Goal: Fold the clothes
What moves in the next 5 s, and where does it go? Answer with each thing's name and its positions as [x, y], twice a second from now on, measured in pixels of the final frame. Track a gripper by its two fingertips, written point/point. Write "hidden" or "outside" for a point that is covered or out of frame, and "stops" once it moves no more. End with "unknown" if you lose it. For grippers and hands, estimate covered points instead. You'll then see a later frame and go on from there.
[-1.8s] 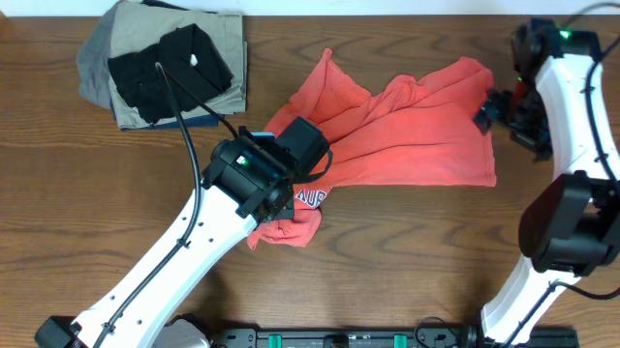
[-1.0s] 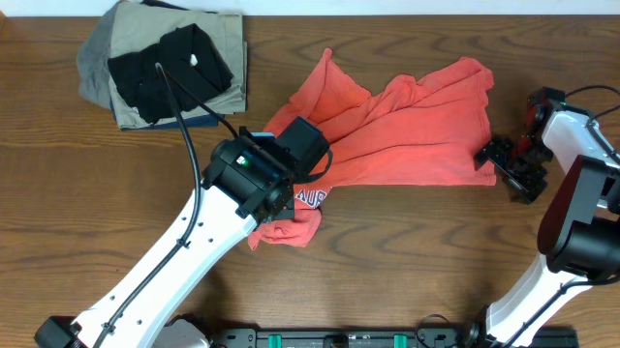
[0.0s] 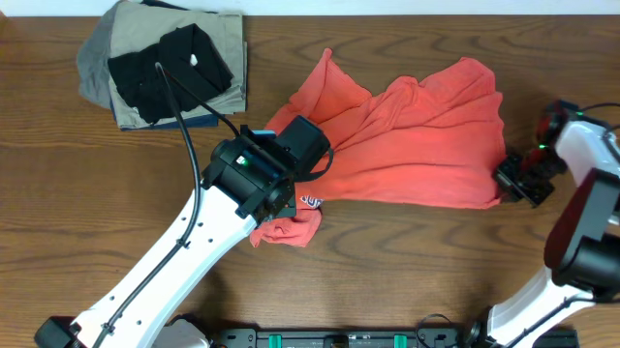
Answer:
red T-shirt: [386, 151] [377, 163] [385, 191] [431, 160] [408, 85] [392, 112] [407, 136] [412, 106] [413, 53] [394, 64] [397, 109]
left gripper: [290, 192]/[290, 198] [244, 193]/[244, 201] [222, 174]/[222, 184] [277, 83]/[277, 92] [258, 18]/[258, 27] [261, 67]/[259, 74] [279, 97]/[278, 103] [261, 102]/[261, 110] outside [190, 35]/[190, 44] [250, 89]/[248, 95]
right gripper: [496, 180]/[502, 188] [556, 160]/[560, 167] [591, 160]/[595, 167] outside outside outside outside [593, 88]/[597, 95] outside outside [576, 109]/[580, 115]

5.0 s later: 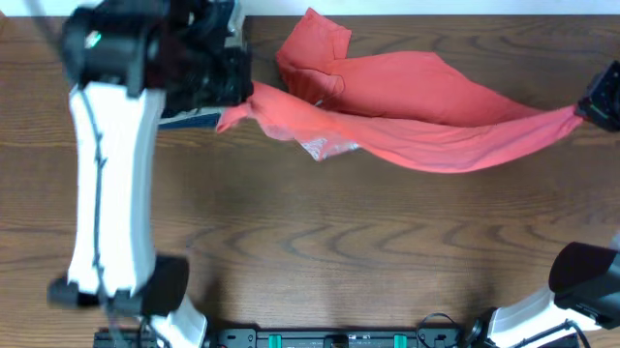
red T-shirt: [397, 109] [399, 143] [391, 168] [386, 182] [386, 188] stops
left gripper: [250, 89]/[248, 95] [249, 177]/[248, 183] [240, 233]/[239, 239] [242, 246]/[243, 263] [261, 194]/[265, 226] [288, 141]/[288, 171] [284, 150]/[283, 172] [272, 153]/[270, 172] [264, 141]/[263, 160] [298, 136]/[295, 154] [293, 139]/[291, 153]
right gripper: [576, 109]/[580, 115] [584, 147]/[588, 154] [580, 190]/[585, 197] [575, 203]/[591, 221] [554, 185]/[593, 220] [538, 176]/[577, 205] stops

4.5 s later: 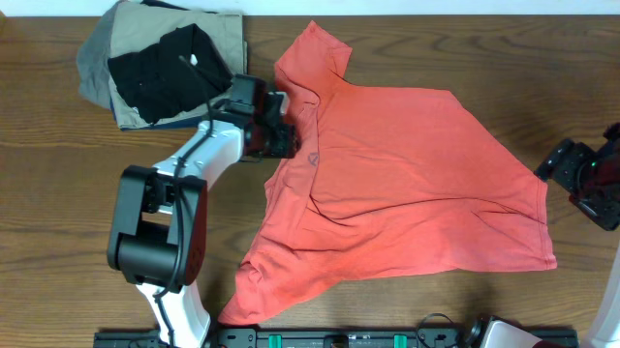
red T-shirt: [386, 188] [386, 188] [386, 188] [383, 186] [378, 185] [369, 183] [369, 183] [369, 183] [369, 183] [366, 183] [355, 184]
left gripper: [298, 136]/[295, 154] [293, 139]/[291, 153] [294, 144]/[292, 153] [277, 145]/[276, 151] [249, 142]/[248, 148] [237, 144]/[238, 155] [248, 144]/[251, 174] [267, 156]/[267, 184] [263, 168]/[263, 185] [239, 175]/[240, 182] [227, 178]/[228, 185]
right gripper: [536, 175]/[576, 204] [535, 177]/[576, 206] [535, 178]/[575, 207] [535, 178]/[575, 207] [535, 178]/[575, 207] [536, 170]/[575, 199] [532, 148]/[568, 176] [504, 152]/[542, 183] [491, 151]/[531, 180] [491, 146]/[531, 175] [487, 151]/[525, 178]

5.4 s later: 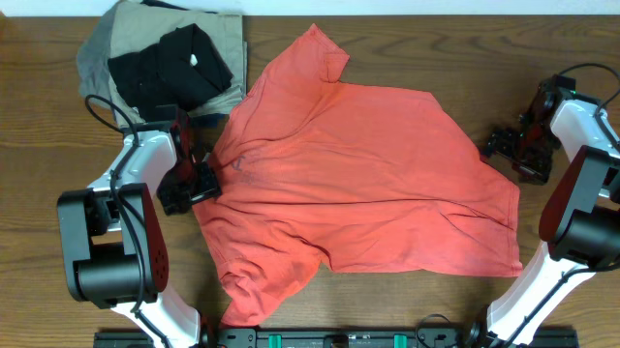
red T-shirt: [347, 185] [346, 185] [345, 185] [346, 185] [346, 185] [346, 185] [365, 178] [389, 170] [409, 163] stops
left gripper: [217, 181]/[219, 188] [221, 181]/[223, 188] [221, 181]/[223, 188] [221, 181]/[223, 188] [222, 180]/[224, 187] [223, 179]/[225, 186] [237, 177]/[239, 184] [254, 175]/[255, 182] [267, 175]/[268, 185] [264, 186]/[267, 213] [276, 210]/[279, 244]
right gripper: [483, 156]/[520, 180] [471, 159]/[508, 178] [454, 159]/[490, 173] [483, 159]/[498, 166] [502, 134]/[519, 146] [467, 150]/[485, 159] [486, 132]/[501, 140] [518, 107]/[529, 113] [545, 89]/[557, 99] [550, 101]/[583, 135] [550, 128]/[592, 171]

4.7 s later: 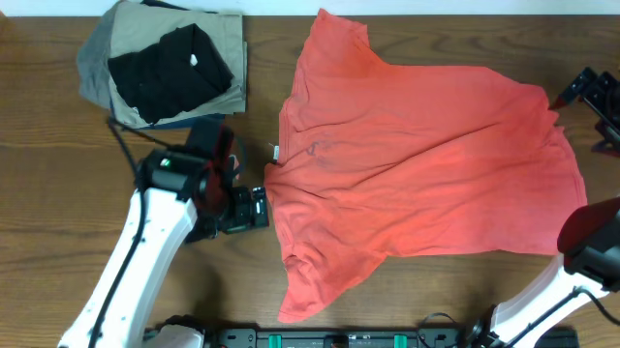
left gripper: [263, 190]/[266, 224] [285, 222]/[287, 257] [303, 239]/[304, 271] [312, 246]/[313, 275] [314, 257]/[314, 275] [311, 262]/[311, 272] [309, 264]/[309, 271] [308, 264]/[308, 271] [308, 264]/[308, 271] [308, 264]/[308, 271] [311, 258]/[310, 264]
right gripper: [552, 106]/[594, 150] [549, 142]/[591, 186] [527, 171]/[568, 215] [517, 185]/[558, 229] [521, 195]/[560, 242] [541, 207]/[571, 258] [560, 221]/[577, 270] [574, 229]/[584, 267] [584, 236]/[588, 264] [587, 241]/[589, 258] [587, 245]/[588, 253]

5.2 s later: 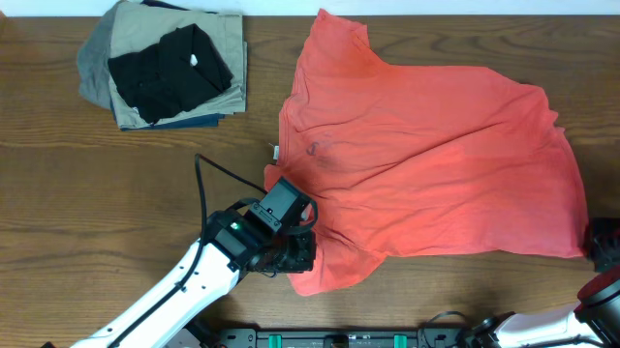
red T-shirt: [410, 162] [413, 155] [415, 142] [411, 138] [411, 133] [411, 129] [411, 126] stops
left gripper: [313, 253]/[312, 260] [303, 224]/[301, 231] [287, 188]/[286, 194] [289, 174]/[288, 181] [293, 160]/[292, 167] [297, 151]/[296, 157] [297, 144]/[296, 151] [297, 143]/[296, 150] [296, 144]/[295, 151] [296, 137]/[300, 158] [302, 152]/[307, 183]
right gripper: [586, 246]/[587, 252] [583, 237]/[584, 244] [584, 221]/[585, 228] [578, 200]/[579, 206] [579, 178]/[580, 185] [582, 164]/[583, 171] [581, 156]/[582, 163] [578, 148]/[580, 155] [580, 143]/[582, 150] [574, 120]/[591, 153] [558, 121]/[585, 167]

